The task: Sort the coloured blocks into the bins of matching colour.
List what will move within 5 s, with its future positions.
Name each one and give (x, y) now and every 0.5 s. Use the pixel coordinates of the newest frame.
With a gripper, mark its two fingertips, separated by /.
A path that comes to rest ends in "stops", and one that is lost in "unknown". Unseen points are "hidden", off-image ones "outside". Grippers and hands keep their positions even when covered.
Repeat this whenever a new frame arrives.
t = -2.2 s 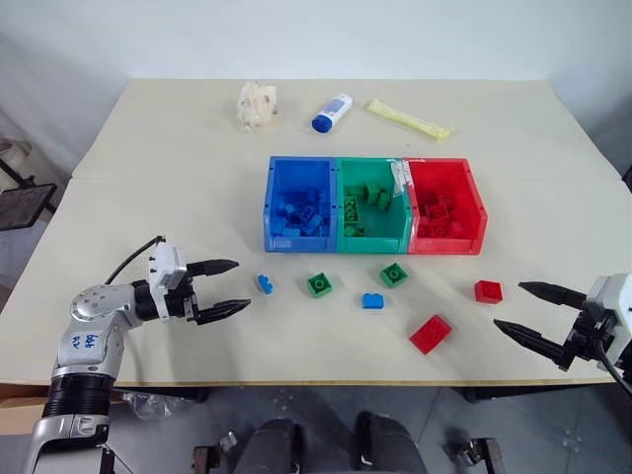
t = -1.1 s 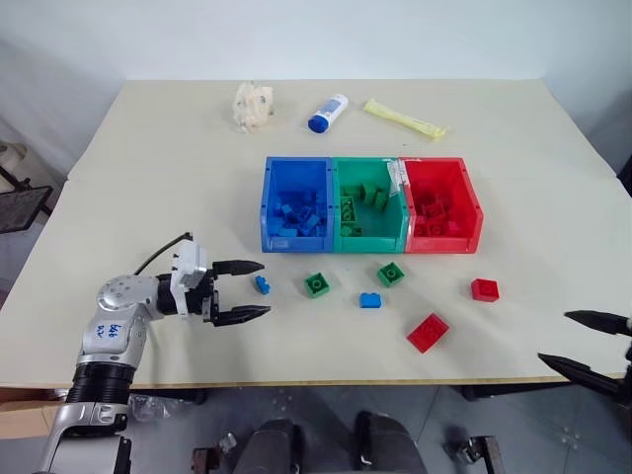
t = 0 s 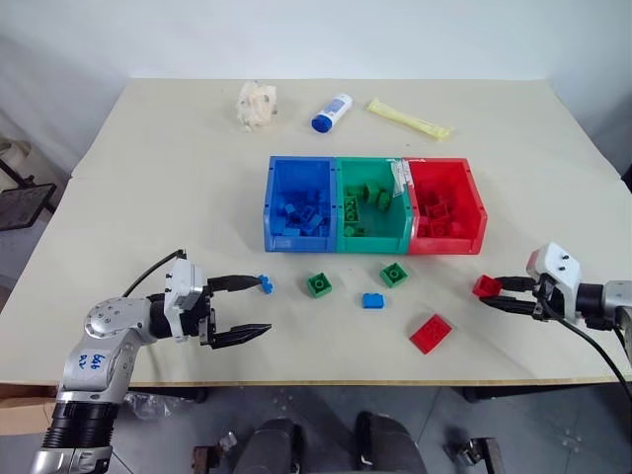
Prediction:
small red square block: (487, 287) (450, 236) (425, 200) stops
large red rectangular block: (431, 334) (431, 334) (431, 334) (431, 334) (431, 334) (422, 335) (410, 337) (407, 335) (403, 331) (404, 307) (421, 249)
left gripper: (263, 280)/(273, 326) (270, 273)/(277, 319) (275, 269)/(280, 316) (277, 271)/(279, 317) (280, 281)/(281, 330) (280, 294)/(282, 346) (277, 297)/(281, 349) (275, 295)/(280, 346) (272, 294)/(278, 344) (269, 290)/(277, 340) (276, 277)/(283, 326)
right gripper: (491, 280)/(479, 298) (475, 215)/(452, 241) (474, 194)/(446, 228) (495, 256)/(475, 297) (475, 300)/(465, 346) (438, 316)/(434, 344) (435, 328)/(435, 334) (427, 323)/(430, 337) (404, 314)/(414, 340) (407, 296)/(410, 319) (435, 234)/(425, 261)

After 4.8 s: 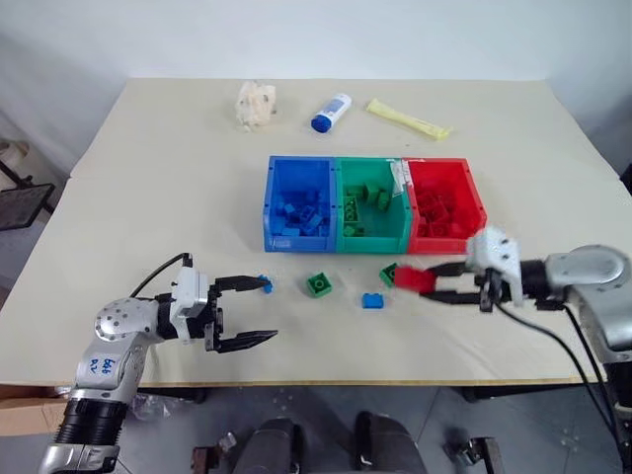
large red rectangular block: (415, 279) (430, 203) (426, 204) (426, 204) (425, 204) (421, 202) (421, 202) (418, 201) (420, 202) stops
green square block: (393, 276) (393, 276) (393, 276) (393, 276) (393, 275) (392, 271) (397, 263) (396, 185) (366, 202) stops
left gripper: (271, 282)/(278, 332) (285, 270)/(290, 318) (288, 269)/(292, 317) (289, 267)/(290, 314) (280, 272)/(283, 319) (272, 268)/(278, 316) (273, 269)/(278, 316) (278, 267)/(282, 314) (279, 264)/(285, 311) (278, 268)/(283, 315) (276, 273)/(282, 321)
right gripper: (423, 270)/(418, 293) (454, 182)/(436, 212) (457, 214)/(442, 259) (497, 268)/(479, 312) (425, 261)/(404, 295) (401, 256)/(379, 280) (404, 256)/(385, 272) (403, 179)/(382, 199) (413, 213)/(393, 252) (428, 270)/(421, 312) (397, 280)/(392, 312)

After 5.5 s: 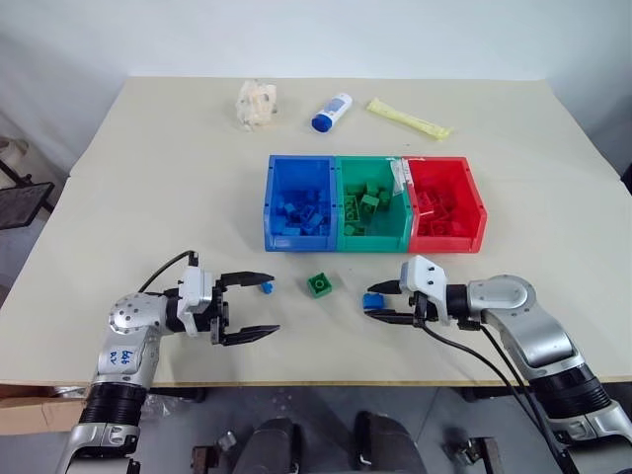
green square block: (369, 202) (364, 201) hidden (357, 202) (358, 202) (365, 202) (369, 202) (373, 203) stops
blue two-stud block: (372, 301) (343, 246) (297, 215) (301, 217) (303, 217) (309, 217) (313, 216) (317, 216) (321, 216) hidden hidden
green square block: (319, 285) (315, 285) (310, 286) (310, 286) (311, 286) (316, 286) (319, 286) (325, 285) (333, 285) (359, 251) (384, 217)
left gripper: (275, 277)/(280, 327) (271, 276)/(278, 324) (271, 272)/(279, 318) (257, 274)/(269, 318) (211, 286)/(232, 326) (218, 288)/(240, 331) (296, 274)/(316, 314) (320, 274)/(336, 307) (331, 275)/(345, 297) (358, 224)/(377, 253) (385, 162)/(409, 205)
right gripper: (366, 289)/(363, 312) (345, 237)/(336, 254) (310, 171)/(297, 204) (351, 212)/(347, 259) (409, 265)/(411, 310) (414, 265)/(417, 312) (424, 270)/(423, 318) (437, 270)/(431, 318) (451, 268)/(439, 316) (468, 263)/(448, 308) (483, 257)/(455, 299)

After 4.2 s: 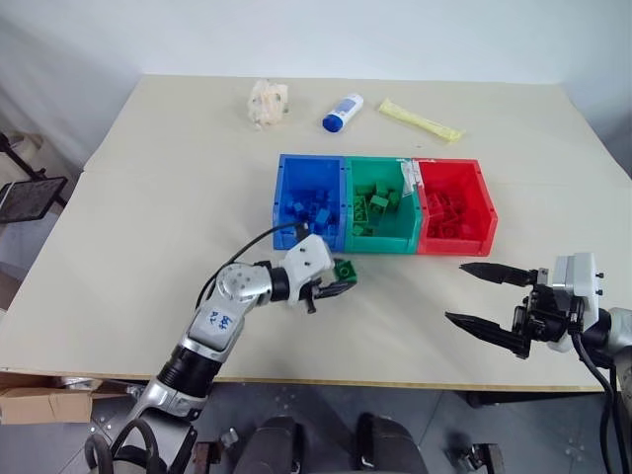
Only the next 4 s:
green square block: (344, 272) (369, 238) (384, 217) stops
small narrow blue block: hidden hidden (270, 283) (268, 283) (266, 283) (265, 281) (268, 277) (280, 245) (293, 213)
left gripper: (342, 262)/(357, 281) (369, 199)/(390, 234) (372, 176)/(394, 219) (329, 210)/(350, 250) (287, 244)/(306, 282) (265, 266)/(279, 296) (272, 269)/(279, 284) (282, 215)/(297, 242) (292, 162)/(314, 199)
right gripper: (459, 267)/(444, 313) (474, 260)/(451, 304) (482, 252)/(454, 295) (470, 251)/(448, 295) (457, 251)/(442, 295) (452, 252)/(440, 296) (456, 254)/(444, 298) (462, 253)/(447, 297) (468, 253)/(449, 296)

